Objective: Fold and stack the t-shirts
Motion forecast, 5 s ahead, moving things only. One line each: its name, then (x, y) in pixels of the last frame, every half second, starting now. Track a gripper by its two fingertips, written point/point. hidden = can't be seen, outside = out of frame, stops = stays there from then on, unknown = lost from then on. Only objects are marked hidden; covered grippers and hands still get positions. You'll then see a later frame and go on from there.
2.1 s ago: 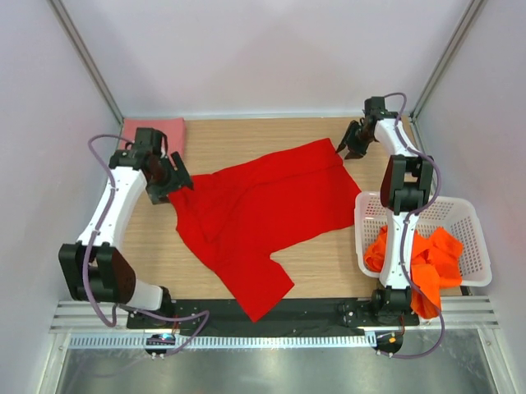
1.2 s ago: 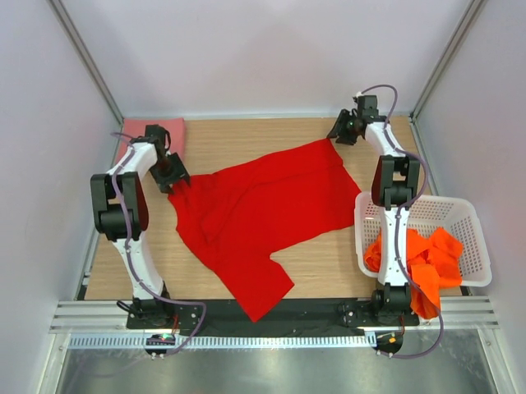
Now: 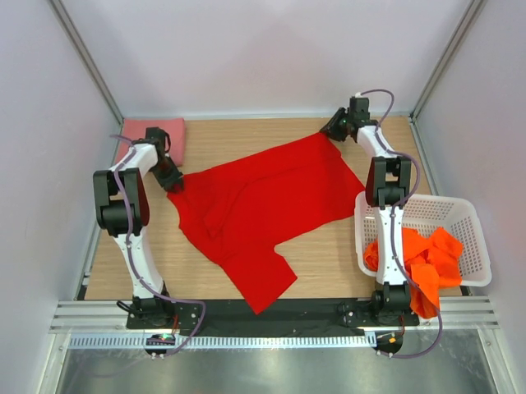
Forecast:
robot's left gripper: (177, 192)/(182, 189) (165, 182)/(178, 174) (194, 231)/(208, 226) (203, 233)/(214, 229) (211, 232)/(218, 228) (216, 213)/(216, 213) (188, 188)/(188, 188) (173, 190)/(188, 180) (172, 207)/(186, 197) stops
robot's right gripper: (321, 132)/(325, 135) (333, 131)/(344, 139) (273, 166)/(288, 168) (270, 206)/(282, 207) (269, 205)/(280, 206) (265, 203)/(276, 204) (252, 200)/(263, 201) (242, 200)/(250, 201) (218, 210)/(225, 213) (218, 206)/(223, 209) (213, 206)/(217, 209)

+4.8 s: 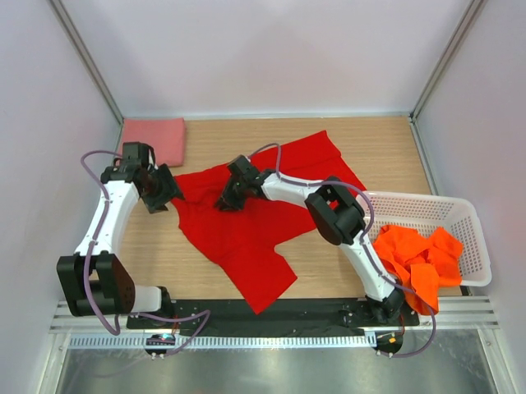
robot's left gripper: (169, 208)/(183, 198) (169, 212)/(184, 202) (174, 213)/(188, 203) (185, 222)/(197, 213) (191, 230)/(202, 221) (201, 230)/(211, 221) (208, 229)/(217, 222) (210, 231)/(219, 223) (216, 222)/(224, 214) (216, 218)/(225, 209) (201, 219)/(213, 210)
robot's right gripper: (215, 207)/(219, 210) (216, 208)/(216, 208) (226, 214)/(226, 214) (240, 212)/(240, 212) (255, 215)/(255, 215) (256, 210)/(260, 212) (262, 207)/(269, 209) (267, 204)/(274, 207) (266, 206)/(273, 209) (264, 207)/(271, 209) (264, 212)/(271, 214)

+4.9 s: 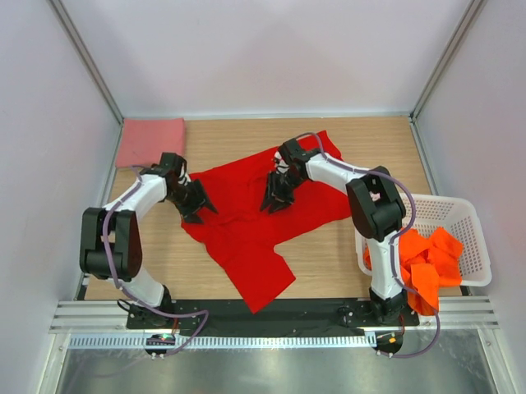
red t-shirt: (262, 209) (262, 209) (254, 212) (247, 214) stops
robot's left gripper: (205, 222)/(216, 212) (196, 223)/(203, 218) (176, 236)/(181, 231) (172, 228)/(184, 215) (181, 232)/(191, 219) (184, 229)/(193, 217) (188, 229)/(197, 216) (183, 205)/(186, 201) (183, 210)/(187, 206) (184, 208)/(188, 203) (189, 204)/(189, 203)
robot's right gripper: (261, 210)/(268, 213) (276, 207)/(284, 207) (255, 219)/(264, 219) (237, 221)/(245, 222) (239, 226)/(241, 227) (224, 205)/(224, 205) (218, 186)/(218, 186) stops

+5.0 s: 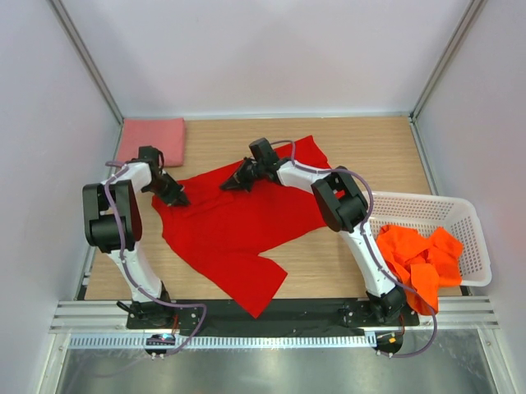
robot's left gripper: (189, 204)/(189, 203) (189, 202)/(190, 200) (188, 201)/(190, 200) (188, 201)/(190, 199) (189, 199)/(189, 199) (186, 204)/(186, 204) (195, 224)/(195, 224) (200, 237)/(201, 236) (185, 220)/(196, 210) (183, 214)/(190, 209) (174, 213)/(180, 207)
robot's right gripper: (221, 189)/(221, 189) (222, 191)/(222, 191) (222, 191)/(222, 191) (222, 192)/(222, 192) (222, 192)/(222, 192) (233, 203)/(233, 203) (241, 212)/(241, 212) (245, 223)/(246, 223) (256, 205)/(265, 206) (290, 160)/(298, 161) (294, 150)/(302, 151)

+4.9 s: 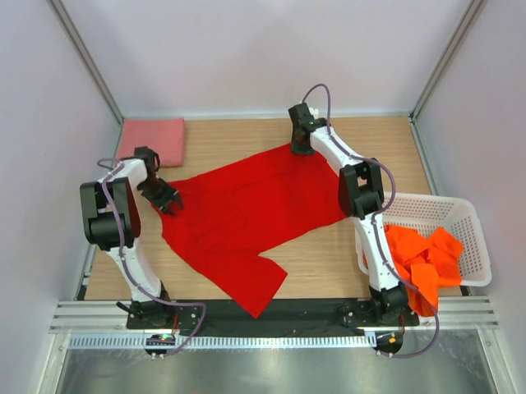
red t-shirt: (247, 214) (235, 209) (232, 207) stops
robot's left gripper: (176, 214)/(181, 208) (161, 203)/(167, 196) (148, 199)/(161, 186) (181, 247)/(191, 239) (192, 281)/(203, 272) (196, 284)/(204, 277) (200, 282)/(202, 280) (199, 271)/(199, 271) (200, 268)/(200, 268) (200, 261)/(200, 261) (199, 258)/(199, 258)
robot's right gripper: (296, 154)/(304, 155) (282, 147)/(291, 148) (280, 133)/(293, 137) (299, 159)/(315, 162) (305, 190)/(321, 192) (307, 192)/(323, 194) (321, 196)/(335, 198) (334, 210)/(341, 210) (339, 213)/(347, 213) (338, 213)/(346, 213) (332, 216)/(343, 215)

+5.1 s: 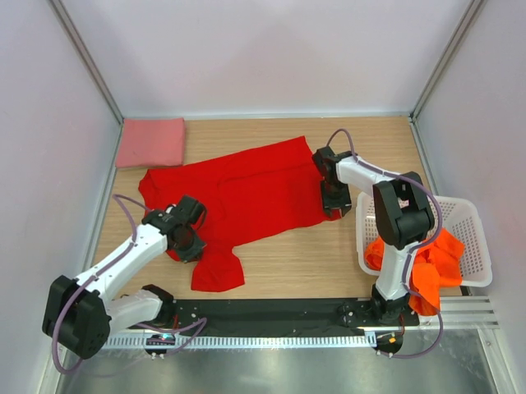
red t-shirt: (230, 204) (229, 204) (231, 197) (231, 189) (229, 187) (228, 185) stops
robot's left gripper: (198, 257)/(198, 257) (195, 257)/(195, 257) (194, 230)/(194, 230) (171, 214)/(171, 214) (170, 195)/(170, 195) (165, 188)/(165, 188) (170, 188)/(170, 188) stops
robot's right gripper: (333, 216)/(343, 215) (337, 216)/(338, 216) (336, 206)/(337, 206) (329, 185)/(329, 185) (321, 173)/(322, 173) (317, 175)/(317, 175) (317, 171)/(317, 171) (315, 170)/(316, 170) (315, 166)/(316, 166) (312, 164)/(312, 165) (308, 162)/(309, 163)

